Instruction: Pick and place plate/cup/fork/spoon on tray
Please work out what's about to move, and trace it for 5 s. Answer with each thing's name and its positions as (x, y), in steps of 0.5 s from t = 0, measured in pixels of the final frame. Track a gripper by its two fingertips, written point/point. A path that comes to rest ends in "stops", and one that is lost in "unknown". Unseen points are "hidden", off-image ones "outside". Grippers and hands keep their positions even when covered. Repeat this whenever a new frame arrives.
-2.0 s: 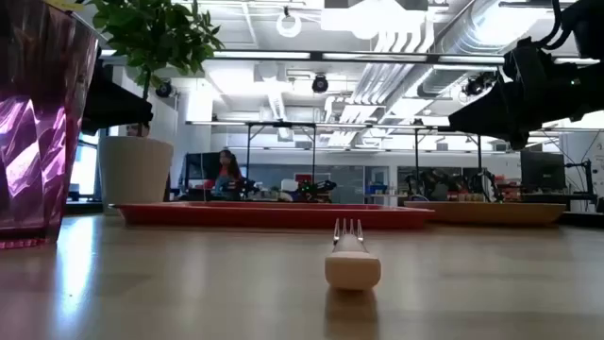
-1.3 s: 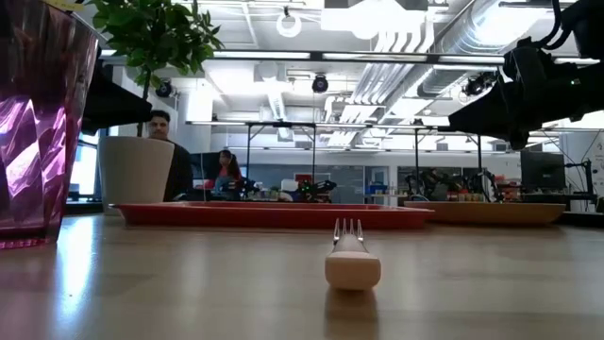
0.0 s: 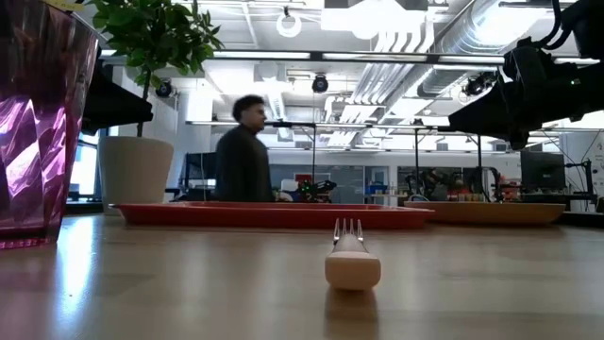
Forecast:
robot's left gripper: (155, 116)/(154, 108) (155, 116)/(154, 109) (154, 117)/(153, 105) (159, 94)/(159, 77) (161, 62)/(160, 43) (161, 54)/(159, 35) (161, 57)/(159, 40) (161, 58)/(160, 41) stops
robot's right gripper: (448, 121)/(449, 127) (448, 121)/(449, 127) (448, 121)/(449, 127) (447, 115)/(448, 123) (451, 42)/(449, 55) (444, 11)/(444, 25) (480, 25)/(487, 41) (602, 67)/outside outside outside outside

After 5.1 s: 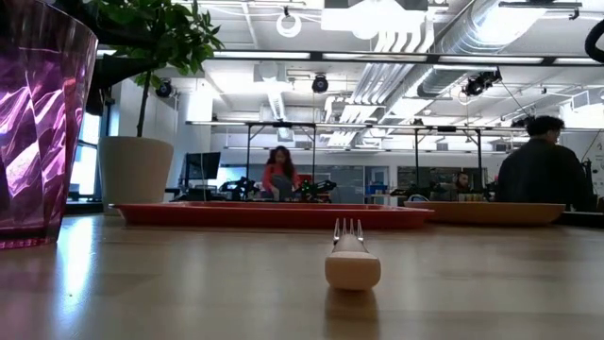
wooden-handled spoon: hidden hidden hidden hidden (423, 146) (355, 119) (356, 114) (382, 153) (380, 171) (378, 189) (376, 204)
robot's right gripper: outside outside outside (570, 170)/(573, 171) (417, 132)/(418, 133) (353, 115)/(354, 116) (360, 103)/(361, 104) (377, 148)/(379, 149) (375, 190)/(376, 191) (385, 200)/(386, 200) (380, 208)/(381, 208)

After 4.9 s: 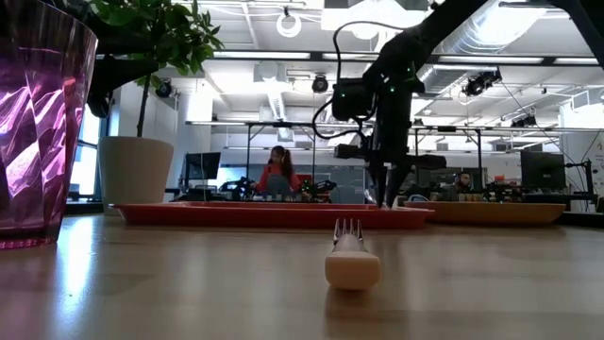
robot's left gripper: (161, 66)/(157, 49) (161, 66)/(157, 50) (161, 66)/(157, 50) (161, 66)/(157, 50) (161, 66)/(157, 50) (161, 66)/(157, 49) (154, 40)/(149, 25) (130, 25)/(117, 12) (88, 30)/(70, 7) (61, 50)/(40, 24) (66, 89)/(52, 71)
robot's right gripper: (382, 208)/(383, 208) (380, 208)/(381, 208) (381, 215)/(382, 216) (376, 215)/(387, 216) (371, 212)/(383, 213) (370, 210)/(382, 211) (364, 167)/(375, 170) (357, 128)/(368, 133) stops

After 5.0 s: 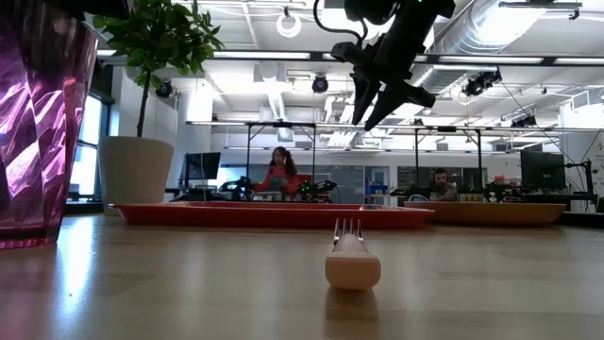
pink translucent cup: (30, 123) (42, 111) (165, 108) (212, 93) (228, 122) (234, 138) (235, 145) (231, 153) (226, 160) (223, 167) (222, 168)
robot's left gripper: (66, 89)/(52, 71) (80, 89)/(80, 88) (155, 89)/(155, 89) (193, 77)/(193, 77) (210, 99)/(210, 99) (214, 114)/(214, 114) (214, 122)/(214, 122) (210, 138)/(210, 138) (208, 140)/(209, 140) (201, 141)/(202, 141) (203, 141)/(204, 141)

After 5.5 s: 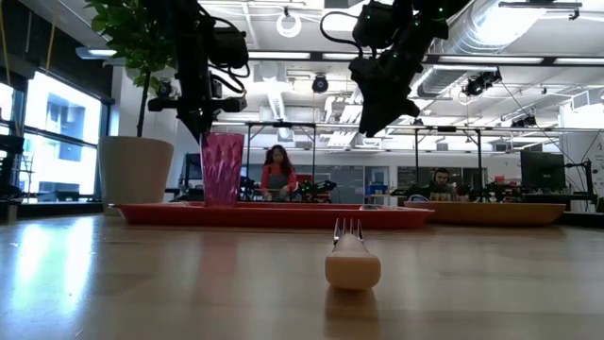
robot's left gripper: (203, 145)/(203, 145) (201, 145)/(204, 145) (205, 144)/(209, 144) (206, 144)/(209, 144) (203, 146)/(212, 146) (205, 138)/(214, 137) (205, 135)/(214, 134) (202, 121)/(211, 120) (221, 114)/(230, 111) (241, 101)/(249, 97) (256, 81)/(262, 73)
robot's right gripper: (362, 133)/(368, 137) (362, 133)/(368, 137) (362, 133)/(368, 137) (363, 134)/(369, 138) (363, 134)/(369, 138) (363, 134)/(369, 138) (363, 134)/(369, 138) (363, 134)/(369, 138) (363, 134)/(369, 138) (371, 137)/(378, 141) (398, 141)/(407, 145)

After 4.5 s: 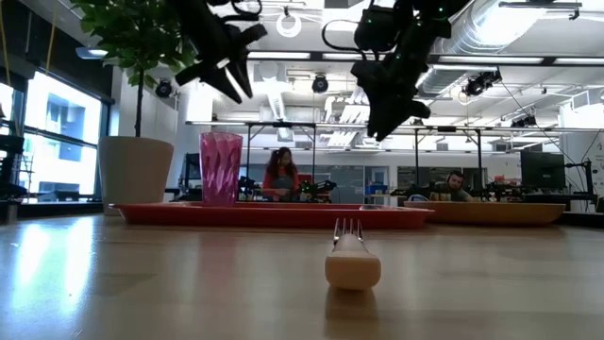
orange plate: (484, 213) (484, 213) (484, 213) (484, 213) (490, 210) (498, 206) (492, 195) (424, 153) (357, 107) (315, 121) (292, 132)
robot's left gripper: (241, 101)/(249, 97) (256, 81)/(262, 73) (246, 75)/(249, 67) (245, 70)/(247, 62) (245, 71)/(248, 63) (245, 71)/(249, 63) (241, 51)/(244, 41) (231, 17)/(234, 5) stops
robot's right gripper: (371, 137)/(378, 141) (398, 141)/(407, 145) (438, 140)/(446, 141) (475, 173)/(481, 171) (487, 205)/(491, 201) (490, 215)/(491, 214) (473, 199)/(473, 199) (390, 129)/(390, 129) (344, 83)/(344, 83) (338, 110)/(338, 110) (337, 144)/(337, 144)

